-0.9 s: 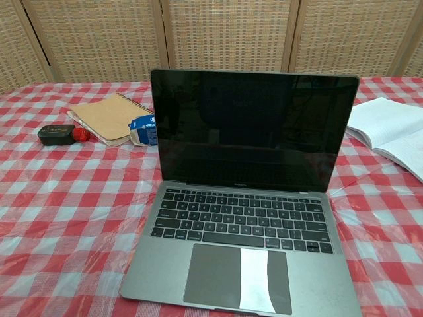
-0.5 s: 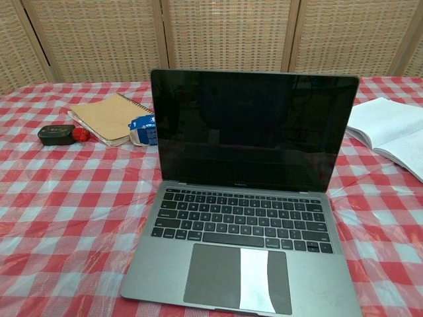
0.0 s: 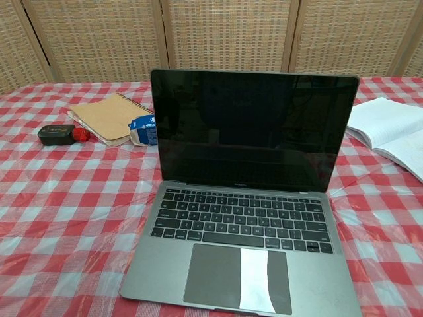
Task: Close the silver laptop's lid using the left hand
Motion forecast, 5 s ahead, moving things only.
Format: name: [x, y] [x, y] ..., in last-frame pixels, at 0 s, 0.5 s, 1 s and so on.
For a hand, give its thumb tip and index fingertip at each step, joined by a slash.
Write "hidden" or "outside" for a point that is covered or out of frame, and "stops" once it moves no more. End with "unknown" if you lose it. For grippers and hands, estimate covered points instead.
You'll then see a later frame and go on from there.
silver laptop: [246, 192] [246, 192] [246, 192] [246, 192] [246, 192] [246, 192] [246, 192] [246, 192] [246, 193] [246, 197] [247, 208]
left robot hand: outside outside outside [18, 39]/[51, 19] [78, 2]/[148, 1] [167, 0]/[212, 21] [225, 17]/[251, 55] [245, 32]/[261, 77] [251, 37]/[262, 86] [250, 43]/[258, 95] [242, 67]/[251, 119]

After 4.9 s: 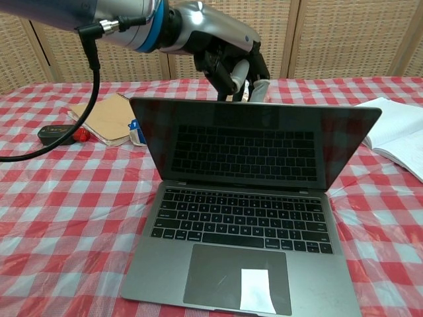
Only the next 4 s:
silver laptop: [247, 204] [247, 221] [244, 245] [244, 248] stops
left robot hand: [244, 61]/[253, 113] [236, 89]/[243, 144] [220, 125]/[227, 180] [208, 160]/[211, 215] [201, 189]/[203, 241] [193, 210]/[195, 260] [188, 212]/[206, 245] [111, 189]/[141, 162] [11, 162]/[41, 69]

